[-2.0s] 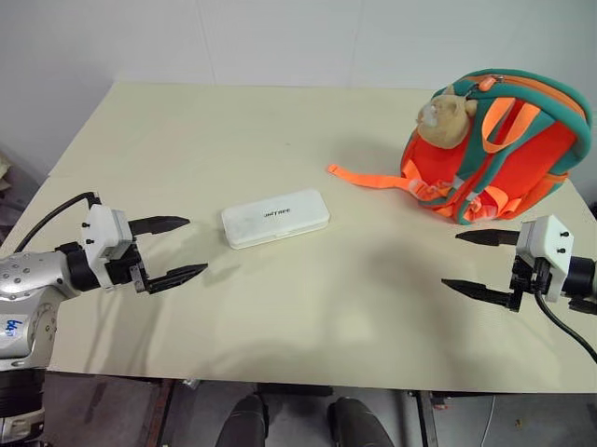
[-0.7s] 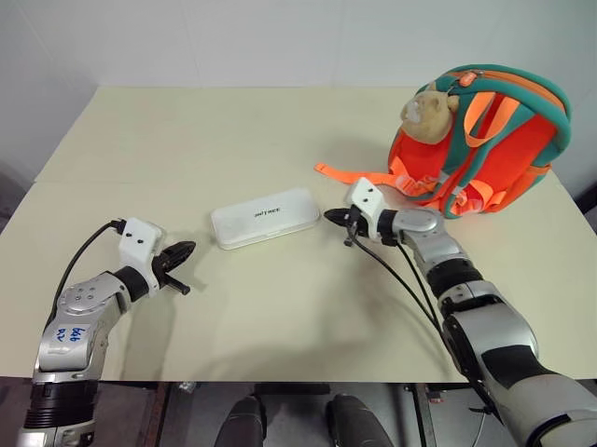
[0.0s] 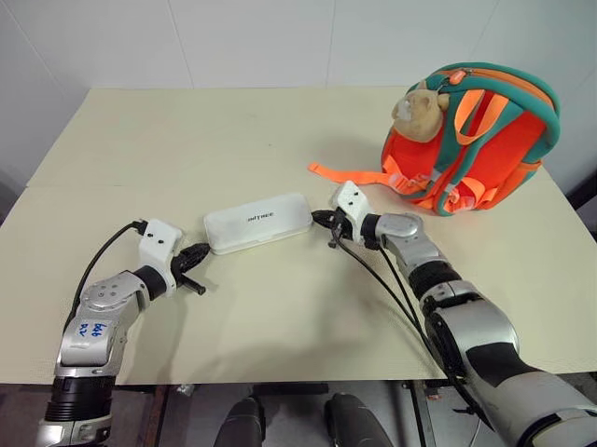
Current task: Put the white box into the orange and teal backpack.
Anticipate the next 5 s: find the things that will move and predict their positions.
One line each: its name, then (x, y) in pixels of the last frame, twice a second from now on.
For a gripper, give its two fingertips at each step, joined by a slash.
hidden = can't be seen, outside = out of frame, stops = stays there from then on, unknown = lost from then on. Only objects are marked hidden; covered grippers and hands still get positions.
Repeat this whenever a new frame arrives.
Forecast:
white box: (258, 223) (276, 232) (293, 239) (296, 240) (283, 247) (280, 248) (281, 249) (287, 269) (318, 286) (322, 284) (323, 284)
orange and teal backpack: (470, 138) (476, 140) (481, 142) (488, 142) (477, 140) (473, 140) (476, 140) (489, 144) (496, 146) stops
tan plush keychain: (419, 115) (425, 116) (431, 117) (437, 117) (425, 115) (422, 115) (424, 115) (437, 119) (446, 120) stops
left gripper: (208, 244)/(210, 248) (227, 261)/(229, 264) (245, 280)/(247, 283) (247, 262)/(249, 265) (253, 261)/(255, 264) (215, 255)/(217, 259) (226, 256)/(228, 260) (229, 264)/(229, 268) (256, 282)/(257, 286) (229, 272)/(235, 278) (246, 274)/(251, 275)
right gripper: (311, 213)/(312, 216) (342, 225)/(342, 228) (375, 234)/(375, 237) (340, 210)/(340, 212) (327, 217)/(328, 219) (333, 231)/(334, 234) (334, 232)/(335, 235) (346, 271)/(346, 275) (378, 288)/(378, 291) (413, 285)/(408, 296) (400, 285)/(389, 297)

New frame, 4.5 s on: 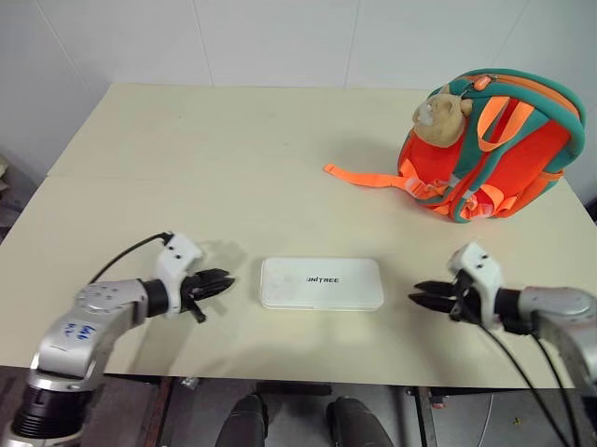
white box: (322, 284) (323, 284) (324, 284) (322, 284) (317, 282) (306, 278) (293, 274) (279, 272) (277, 269) (247, 247) (215, 227)
orange and teal backpack: (492, 144) (495, 145) (498, 145) (499, 145) (499, 145) (499, 144) (498, 143) (496, 141) (490, 138) (466, 139) (401, 189)
tan plush keychain: (440, 119) (444, 119) (447, 119) (448, 119) (448, 119) (447, 118) (446, 116) (445, 115) (438, 111) (405, 106) (341, 171)
left gripper: (229, 272)/(235, 278) (246, 274)/(251, 275) (263, 277)/(267, 272) (270, 279)/(277, 273) (276, 281)/(285, 276) (272, 281)/(280, 276) (262, 281)/(269, 276) (252, 282)/(257, 278) (252, 281)/(257, 276) (227, 261)/(231, 256) (198, 247)/(200, 240)
right gripper: (413, 285)/(408, 296) (400, 285)/(389, 297) (387, 284)/(371, 297) (381, 282)/(363, 296) (377, 284)/(358, 300) (401, 267)/(379, 282) (446, 238)/(418, 251) (494, 191)/(462, 201) (446, 159)/(426, 158) (412, 148)/(391, 151) (393, 212)/(371, 222)

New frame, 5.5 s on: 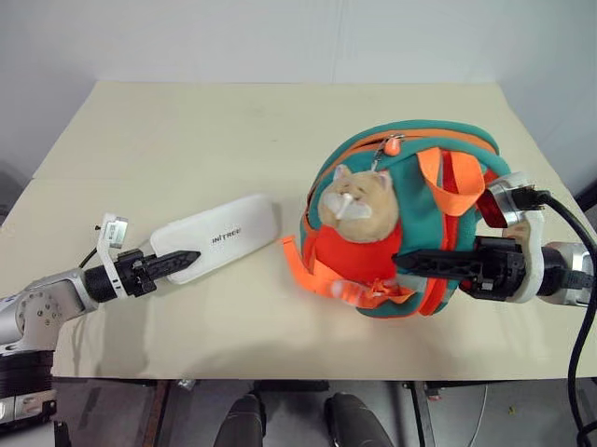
white box: (215, 238) (240, 192) (280, 178) (294, 191) (332, 196) (379, 203) (403, 217) hidden hidden hidden hidden
orange and teal backpack: (404, 216) (408, 226) (410, 233) (409, 231) (406, 232) (410, 223) (404, 225) (401, 226) (402, 225) (400, 224) (393, 225)
tan plush keychain: (359, 205) (361, 235) (361, 238) (355, 237) (365, 252) (357, 232) (351, 236) (348, 239) (341, 227) (320, 203) (272, 174)
left gripper: (199, 258)/(201, 253) (207, 220)/(216, 224) (237, 191)/(247, 206) (255, 180)/(252, 209) (296, 174)/(290, 204) (359, 175)/(350, 202) (354, 174)/(345, 211) (317, 167)/(310, 220) (338, 185)/(327, 241) (323, 180)/(317, 222) (268, 158)/(270, 185)
right gripper: (406, 245)/(392, 259) (396, 252)/(384, 266) (394, 258)/(381, 272) (388, 259)/(375, 272) (387, 260)/(374, 274) (381, 255)/(367, 269) (374, 258)/(360, 272) (372, 258)/(358, 272) (370, 255)/(356, 269) (368, 255)/(354, 269) (366, 258)/(352, 272)

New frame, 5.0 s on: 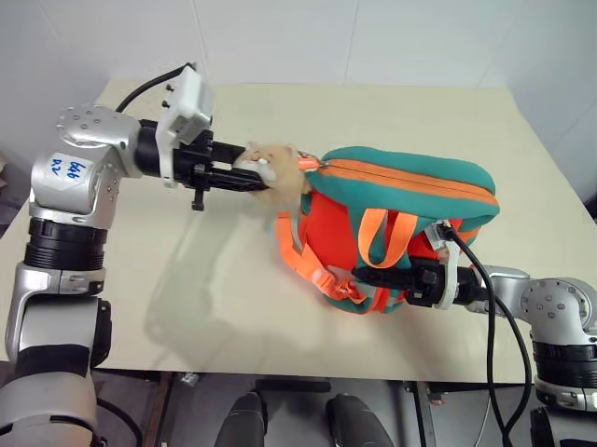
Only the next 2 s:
tan plush keychain: (272, 174) (271, 200) (285, 233) (285, 253) (281, 240)
left gripper: (268, 158)/(270, 185) (268, 189)/(273, 207) (285, 224)/(288, 239) (243, 256)/(248, 298) (236, 255)/(249, 297)
right gripper: (366, 258)/(352, 272) (369, 257)/(355, 271) (370, 258)/(356, 272) (412, 242)/(389, 270) (453, 246)/(435, 287)

